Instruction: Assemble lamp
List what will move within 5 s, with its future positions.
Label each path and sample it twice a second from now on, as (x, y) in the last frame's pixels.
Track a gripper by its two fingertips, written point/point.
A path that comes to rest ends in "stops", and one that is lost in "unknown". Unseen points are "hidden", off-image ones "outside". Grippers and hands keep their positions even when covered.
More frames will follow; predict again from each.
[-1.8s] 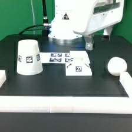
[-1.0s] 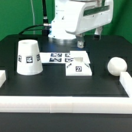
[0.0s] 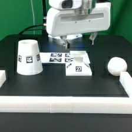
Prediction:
white square lamp base: (79, 65) (79, 65) (79, 65) (79, 65) (79, 65) (79, 66) (86, 71) (98, 80) (107, 85) (112, 88) (113, 89)
gripper: (68, 48)/(88, 45) (69, 47)/(91, 46) (67, 52)/(88, 52) (68, 56)/(89, 55) (70, 56)/(86, 55) (70, 56)/(86, 55) (74, 63)/(92, 62) (89, 70)/(109, 69) (98, 75)/(118, 73) (103, 79)/(125, 78) (100, 80)/(128, 78)

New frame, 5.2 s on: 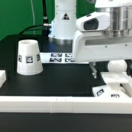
gripper: (100, 78)/(127, 76) (103, 64)/(127, 63) (108, 63)/outside (106, 63)/(129, 63) (104, 63)/(128, 63) (105, 59)/(129, 59) (105, 60)/(128, 60) (109, 63)/outside (108, 67)/(130, 67) (105, 69)/(126, 69) (106, 69)/(124, 69)

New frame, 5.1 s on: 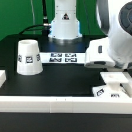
white lamp bulb: (115, 66) (115, 62) (115, 50) (115, 47) (113, 40) (110, 41) (108, 42) (111, 43) (114, 45) (115, 49) (122, 49)
gripper: (106, 69)/(124, 69) (106, 67)/(124, 66) (105, 56)/(125, 52) (106, 59)/(127, 55) (105, 47)/(127, 42) (100, 48)/(123, 45) (96, 43)/(120, 41) (102, 42)/(125, 41) (103, 43)/(126, 42) (106, 46)/(129, 46) (114, 47)/outside

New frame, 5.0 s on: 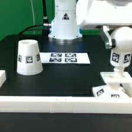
white lamp bulb: (122, 49) (120, 51) (118, 55) (117, 59) (117, 59) (116, 59) (116, 59) (117, 59) stops
gripper: (114, 47)/outside (112, 47)/outside (110, 51)/(131, 51) (108, 56)/(129, 55) (107, 57)/(131, 56) (106, 51)/outside (108, 47)/outside (107, 50)/outside (105, 52)/(129, 47) (104, 54)/(129, 49) (106, 53)/(127, 49)

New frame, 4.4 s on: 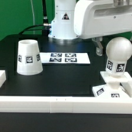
gripper: (104, 54)/(128, 49) (107, 53)/(127, 49) (106, 52)/(130, 50) (105, 52)/(130, 51) (106, 51)/(130, 52) (109, 50)/(129, 53) (112, 50)/(127, 55) (108, 49)/outside (105, 50)/outside (102, 52)/(131, 49) (104, 53)/(128, 49)

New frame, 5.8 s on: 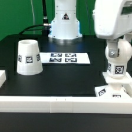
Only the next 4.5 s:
gripper: (116, 56)/(124, 50) (122, 57)/(118, 51) (126, 59)/(113, 51) (123, 58)/(114, 52) (116, 58)/(118, 52) (110, 57)/(125, 53) (108, 56)/(127, 54) (105, 55)/(129, 55) (104, 55)/(129, 58) (106, 54)/(129, 58)

